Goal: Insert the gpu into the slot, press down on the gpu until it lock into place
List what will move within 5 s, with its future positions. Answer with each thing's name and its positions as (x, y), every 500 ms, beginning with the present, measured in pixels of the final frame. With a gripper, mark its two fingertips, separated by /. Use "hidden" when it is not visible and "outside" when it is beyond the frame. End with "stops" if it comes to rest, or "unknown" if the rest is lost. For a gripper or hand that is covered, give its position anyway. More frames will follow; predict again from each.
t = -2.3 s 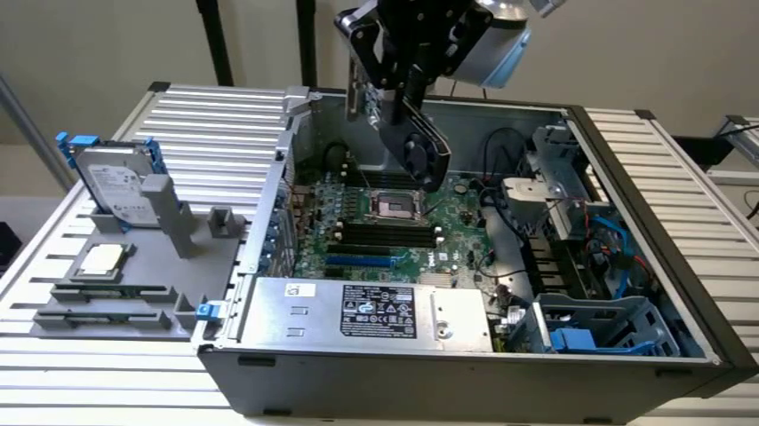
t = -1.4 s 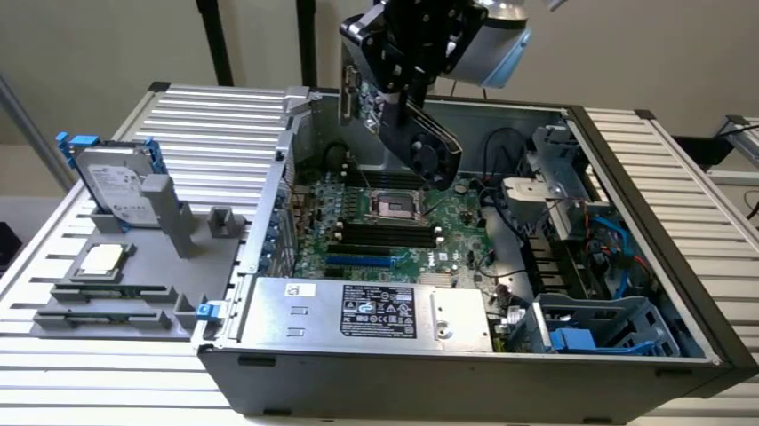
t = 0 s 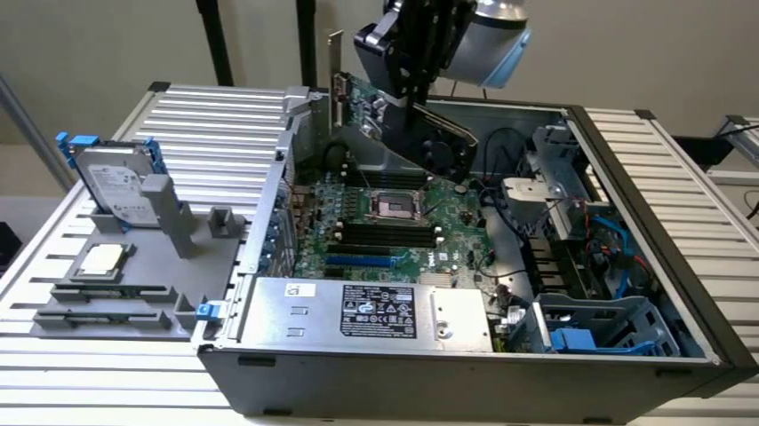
gripper: (409, 114)/(399, 121) (407, 114)/(399, 122) (406, 114)/(399, 122) (405, 114)/(399, 123) (403, 113)/(399, 123) (402, 113)/(399, 123) (400, 113)/(399, 124) (399, 113)/(399, 123) (401, 113)/(401, 123) (400, 119)/(400, 129) (399, 126)/(400, 137)

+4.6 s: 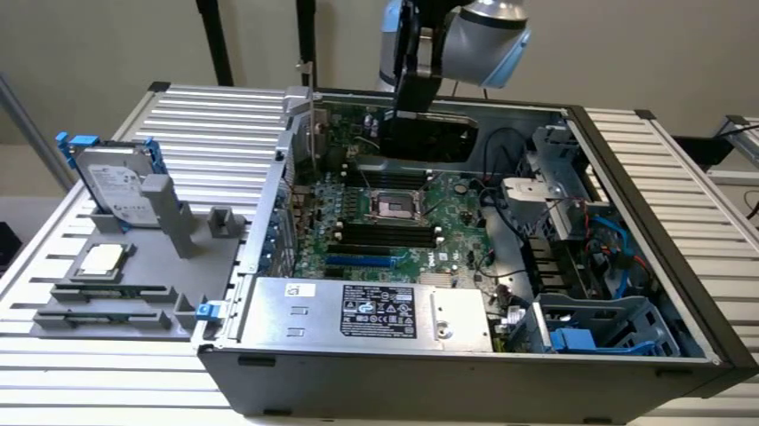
graphics card: (395, 131) (393, 139) (392, 146) (391, 154) (391, 160) (390, 168) (389, 175) (388, 182) (387, 188) (385, 194) (383, 200)
gripper: (400, 120)/(400, 131) (399, 127)/(399, 138) (398, 135)/(399, 146) (398, 142)/(398, 153) (397, 149)/(397, 160) (396, 156)/(396, 166) (395, 165)/(395, 176) (394, 171)/(394, 182) (394, 177)/(394, 188) (393, 183)/(393, 194) (392, 189)/(393, 199)

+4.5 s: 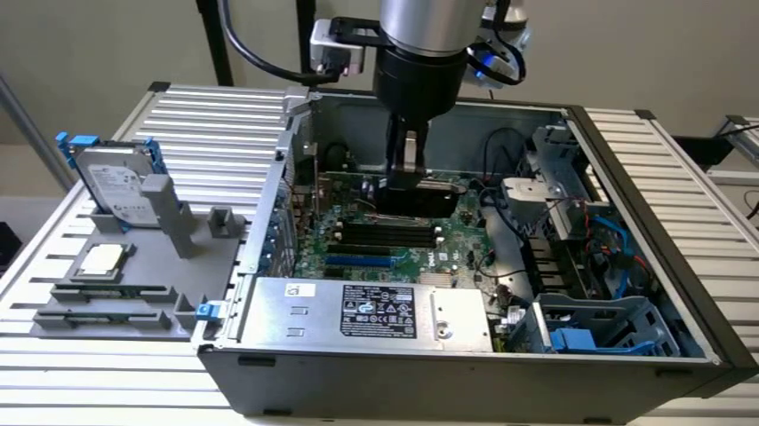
graphics card: (385, 194) (383, 200) (381, 205) (379, 211) (377, 217) (375, 222) (372, 226) (370, 229) stops
gripper: (393, 183)/(393, 194) (392, 189)/(393, 199) (392, 194)/(392, 205) (388, 200)/(388, 210) (383, 205)/(383, 215) (381, 210)/(381, 220) (379, 215)/(379, 225) (376, 218)/(376, 229) stops

